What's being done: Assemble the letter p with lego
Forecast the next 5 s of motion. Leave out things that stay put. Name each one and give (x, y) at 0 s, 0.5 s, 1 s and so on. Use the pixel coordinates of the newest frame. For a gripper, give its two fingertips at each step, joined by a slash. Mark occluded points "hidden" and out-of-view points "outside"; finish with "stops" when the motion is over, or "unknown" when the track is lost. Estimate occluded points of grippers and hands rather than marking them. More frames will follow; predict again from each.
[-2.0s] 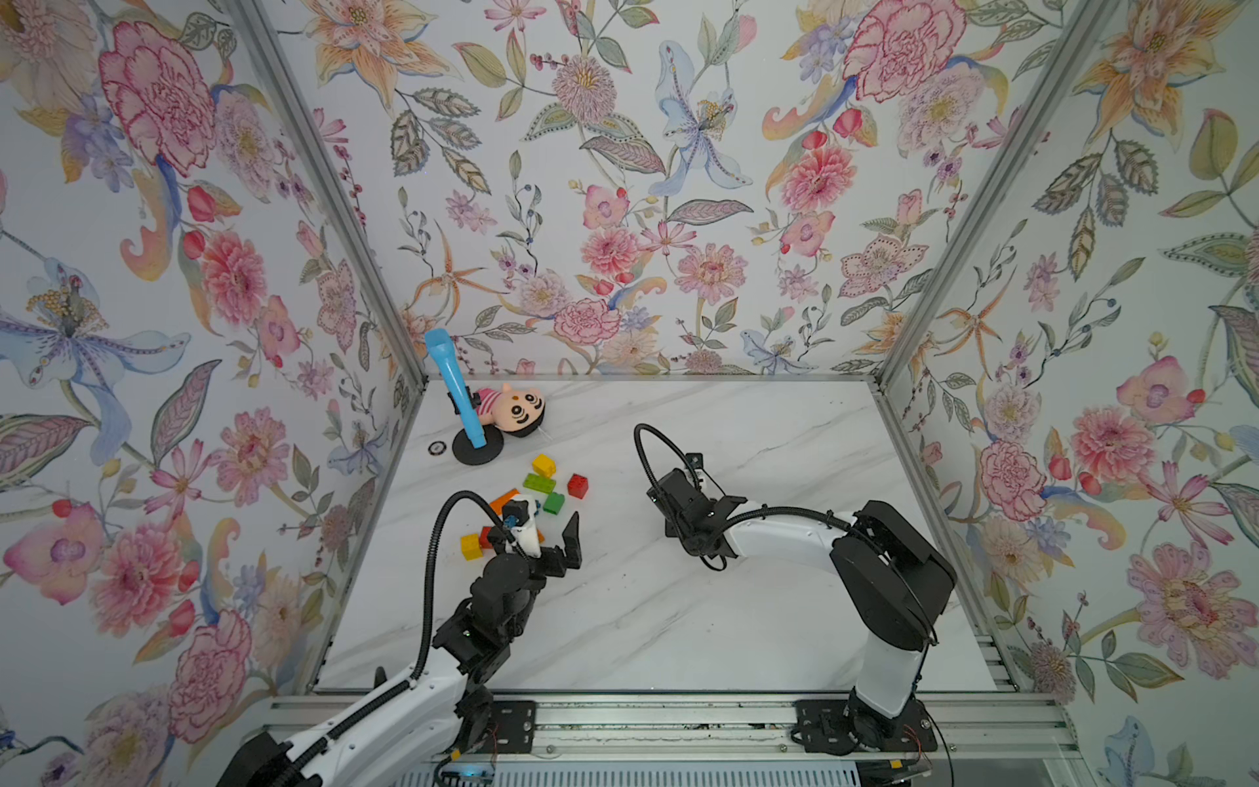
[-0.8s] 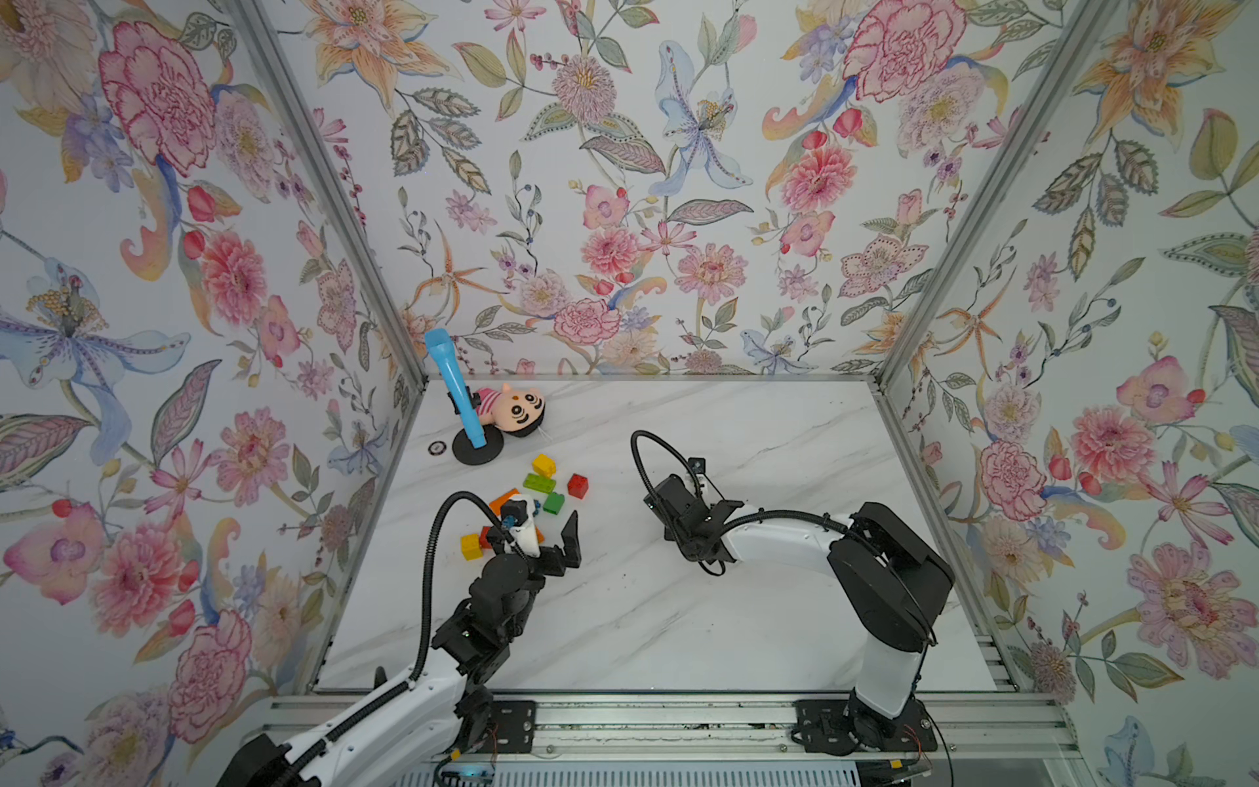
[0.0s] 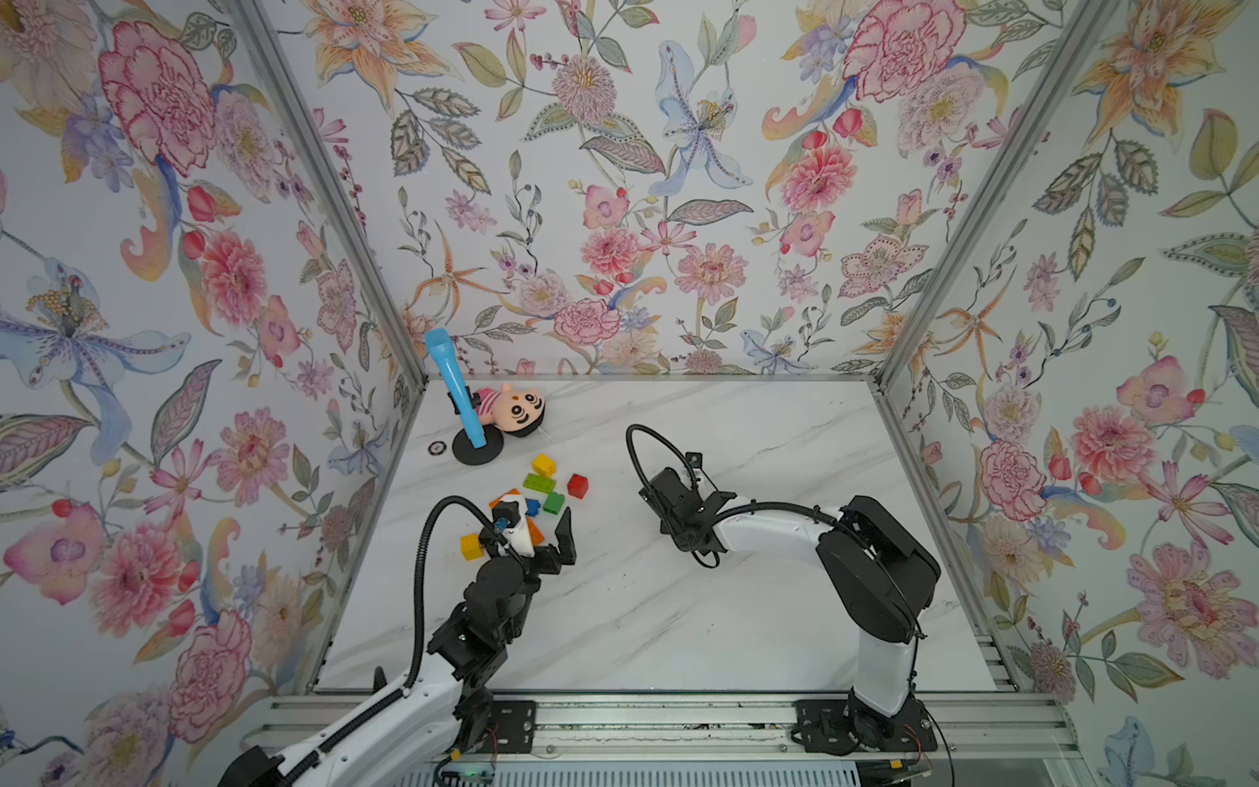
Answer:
orange lego brick: (535, 535) (535, 535) (535, 535) (535, 535) (535, 535) hidden hidden hidden (633, 525) (680, 529) (702, 542)
robot's left gripper: (514, 509)/(567, 510) (511, 510)/(565, 511) (506, 510)/(561, 510) (505, 513)/(559, 513) (482, 504)/(535, 490) (509, 528)/(547, 520) (519, 535)/(542, 528) (533, 531)/(548, 527) (607, 525)/(621, 532) (676, 526)/(687, 540) (695, 538)/(703, 553)
robot's right gripper: (685, 510)/(692, 511) (683, 516)/(690, 516) (676, 544)/(683, 544) (671, 556)/(693, 553) (663, 539)/(696, 533) (686, 523)/(724, 513) (715, 517)/(753, 510) (726, 510)/(766, 507) (710, 519)/(742, 504) (740, 501)/(775, 494) (760, 525)/(792, 538)

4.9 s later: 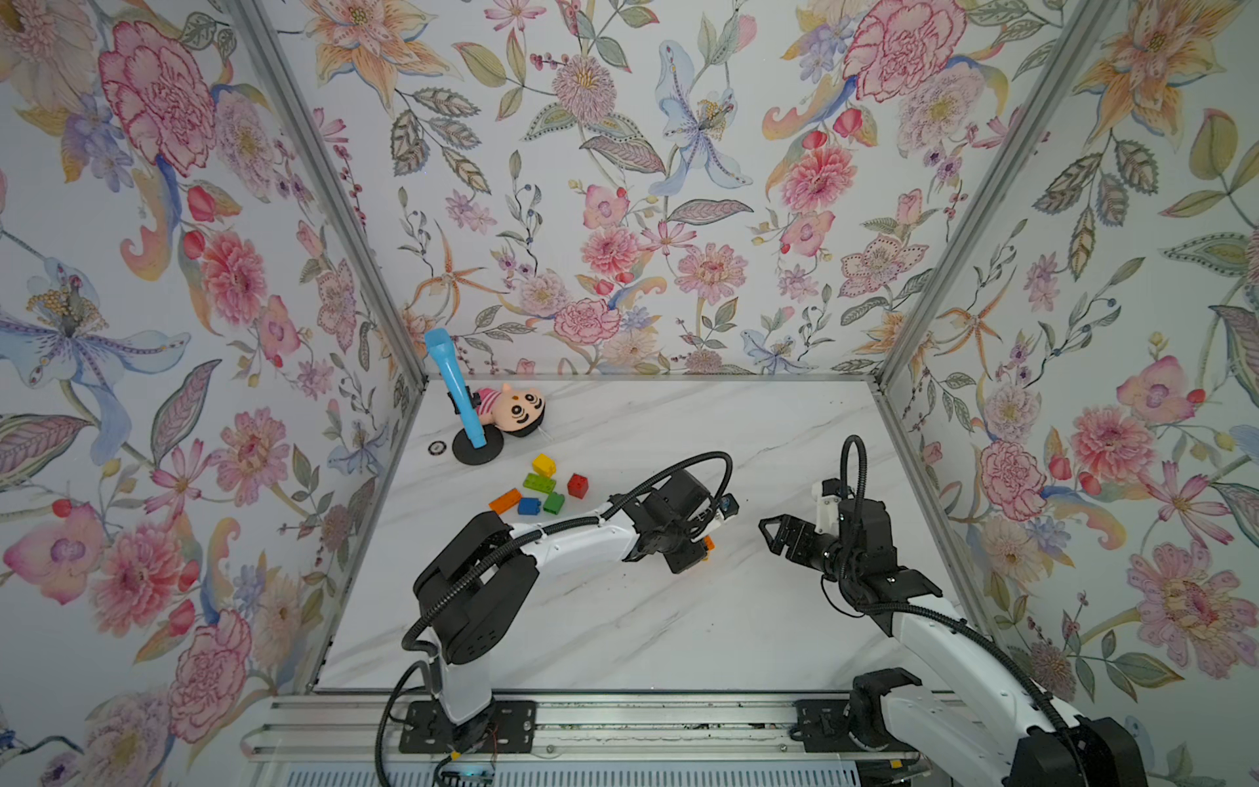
robot's left gripper: (695, 539)/(703, 554) (696, 535)/(702, 551) (691, 533)/(695, 549) (687, 529)/(692, 544) (684, 529)/(690, 544) (684, 530)/(691, 545) (684, 531)/(691, 545) (684, 531)/(691, 546) (679, 526)/(690, 546) (640, 505)/(671, 524) (638, 526)/(666, 528)
robot's right gripper: (761, 524)/(793, 536) (757, 528)/(788, 541) (751, 531)/(782, 543) (743, 535)/(775, 546) (732, 526)/(764, 535) (707, 530)/(734, 534) (698, 530)/(721, 534) (693, 531)/(711, 534) stops

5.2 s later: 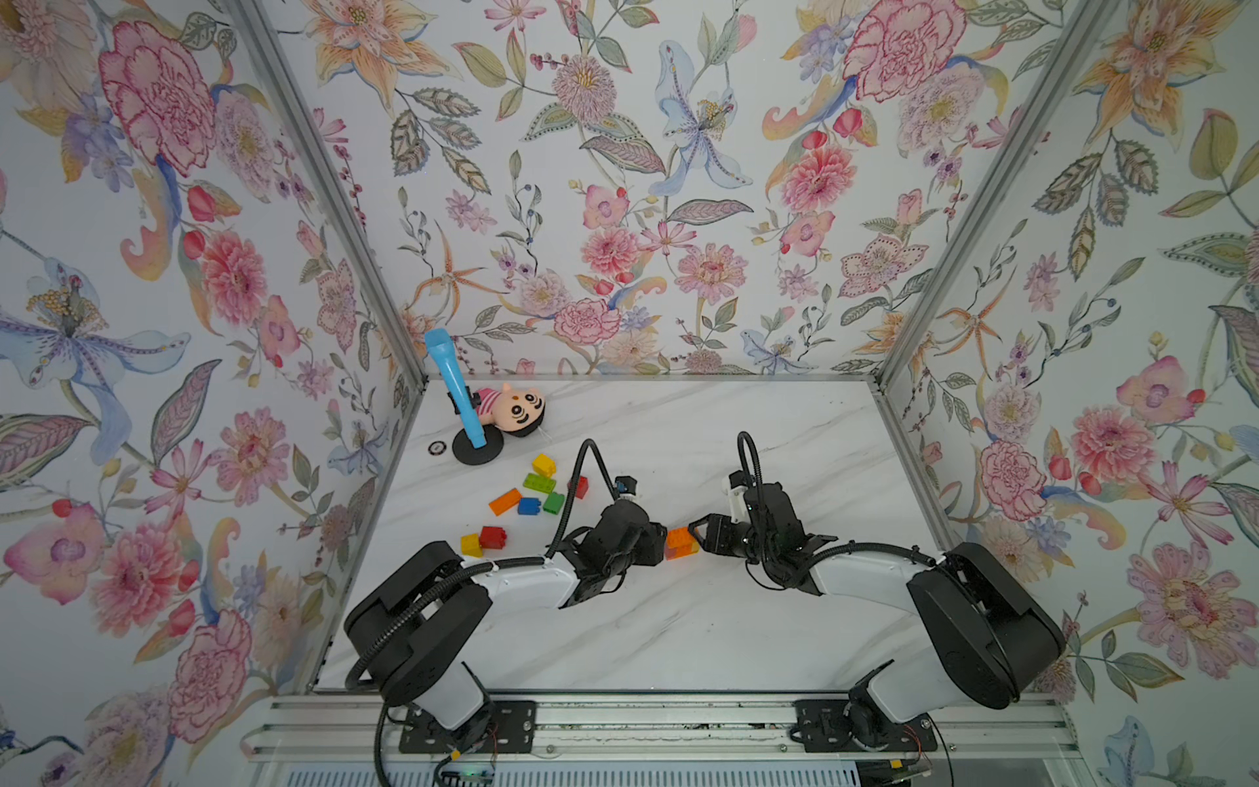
robot's left gripper: (641, 531)/(667, 532) (651, 531)/(671, 531) (655, 528)/(671, 529) (657, 528)/(672, 528) (659, 528)/(678, 529) (623, 498)/(653, 499) (547, 468)/(584, 468) (555, 472)/(585, 477) (567, 481)/(583, 484) (583, 498)/(599, 501) (604, 536)/(621, 536)
robot's right gripper: (690, 528)/(707, 531) (692, 526)/(709, 529) (693, 526)/(709, 528) (695, 526)/(711, 528) (698, 529)/(719, 532) (716, 511)/(742, 515) (735, 504)/(763, 508) (746, 503)/(776, 507) stops

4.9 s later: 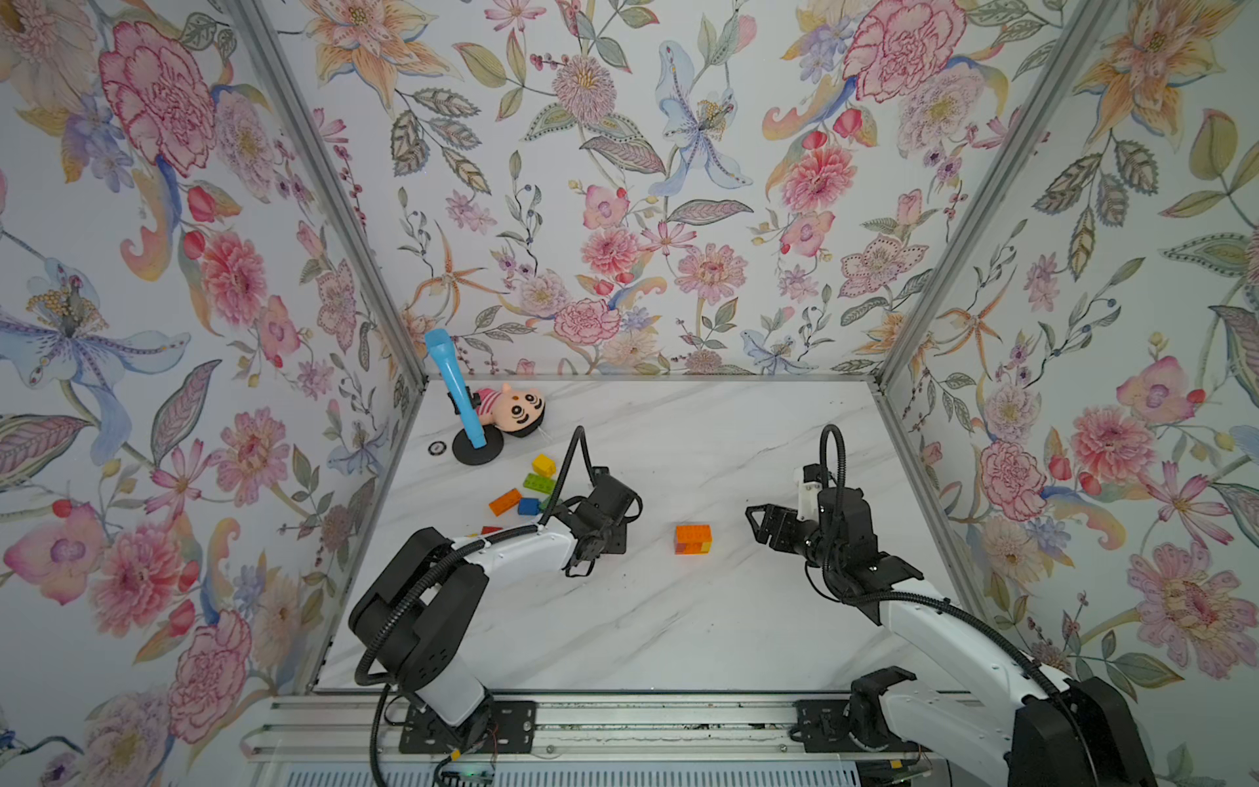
robot's left gripper: (598, 530)/(615, 531) (606, 539)/(628, 538) (566, 486)/(599, 482) (481, 498)/(521, 492) (521, 455)/(554, 452) (528, 461)/(557, 457) (539, 465)/(567, 462) (540, 472)/(564, 469) (534, 473)/(554, 470) (534, 475)/(549, 474) (611, 459)/(627, 467)
robot's right gripper: (748, 511)/(779, 517) (746, 509)/(777, 516) (745, 509)/(776, 515) (746, 512)/(777, 519) (748, 515)/(778, 521) (748, 516)/(778, 522) (747, 516)/(778, 523) (748, 516)/(778, 523) (747, 518)/(777, 525) (747, 518)/(778, 523) (717, 519)/(746, 505)

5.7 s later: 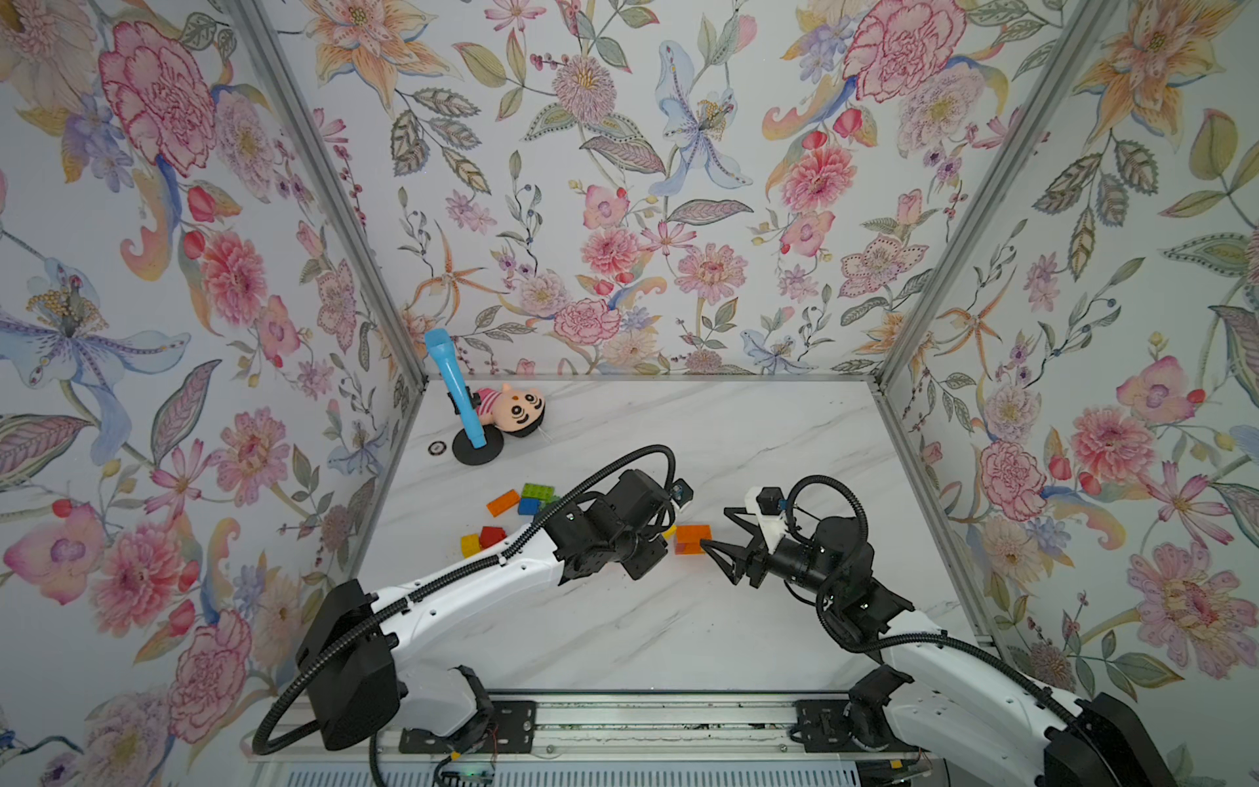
small yellow lego brick: (667, 533) (659, 552) hidden hidden hidden hidden (637, 614) (637, 614) (637, 614) (639, 617) (632, 588)
robot's left gripper: (648, 530)/(660, 545) (639, 547)/(649, 565) (630, 569)/(640, 586) (622, 598)/(632, 615) (615, 610)/(624, 627) (617, 591)/(635, 624) (532, 508)/(581, 523) (484, 516)/(535, 503) (480, 527)/(528, 510) stops
robot's right gripper: (701, 542)/(723, 512) (690, 571)/(704, 528) (732, 543)/(763, 514) (735, 546)/(767, 519) (739, 547)/(771, 520) (737, 548)/(769, 522) (695, 583)/(716, 551) (647, 624)/(654, 585) (633, 630)/(632, 606) stops

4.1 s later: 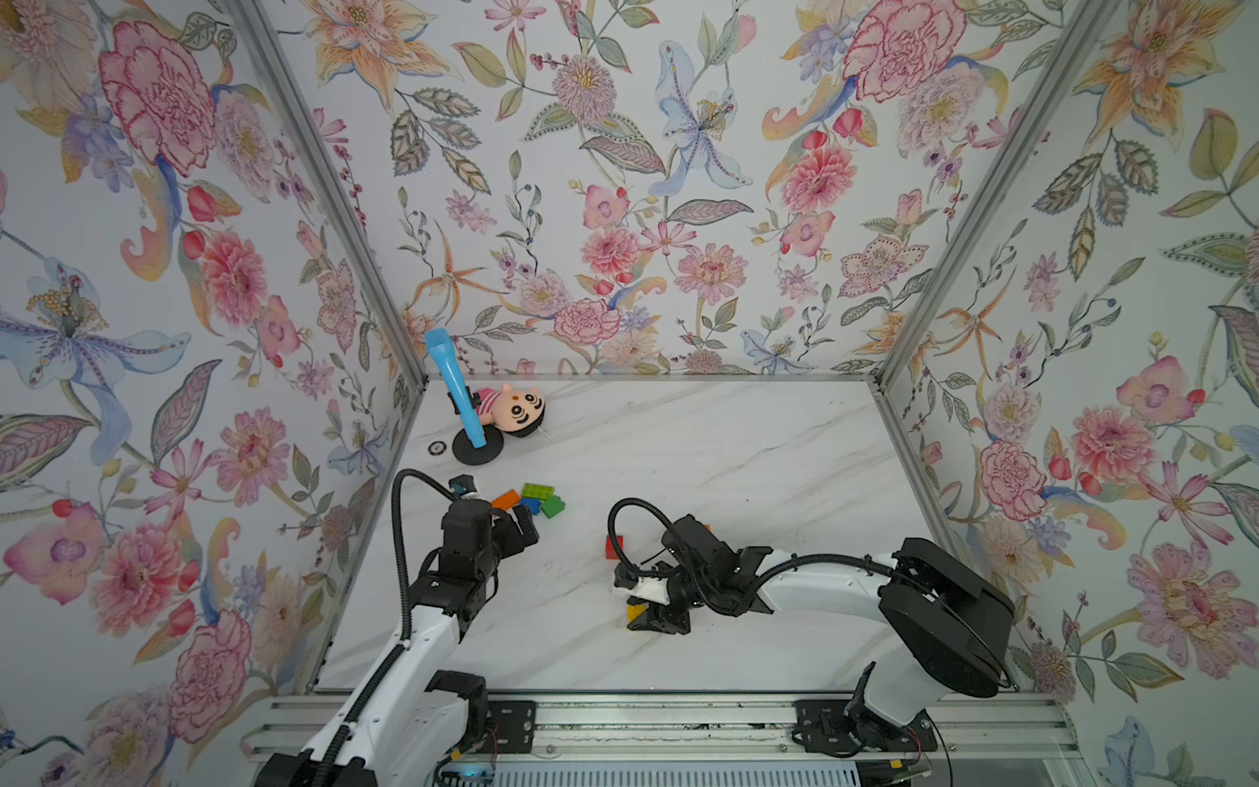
small yellow lego brick: (637, 614) (639, 618) (630, 580) (622, 548) (616, 535) stops
robot's left gripper: (480, 526)/(528, 509) (479, 527)/(527, 509) (487, 531)/(534, 515) (505, 539)/(549, 526) (519, 541)/(561, 531) (541, 535)/(582, 531) (550, 529)/(590, 528) (559, 529)/(599, 530) (582, 532)/(610, 532) (598, 526)/(611, 527) (599, 526)/(610, 526)
robot's right gripper: (630, 629)/(630, 605) (638, 635)/(638, 604) (637, 623)/(637, 607) (618, 552)/(620, 537) (618, 543)/(619, 529) (617, 541)/(617, 528) (616, 542)/(616, 529) (614, 541)/(614, 527) stops

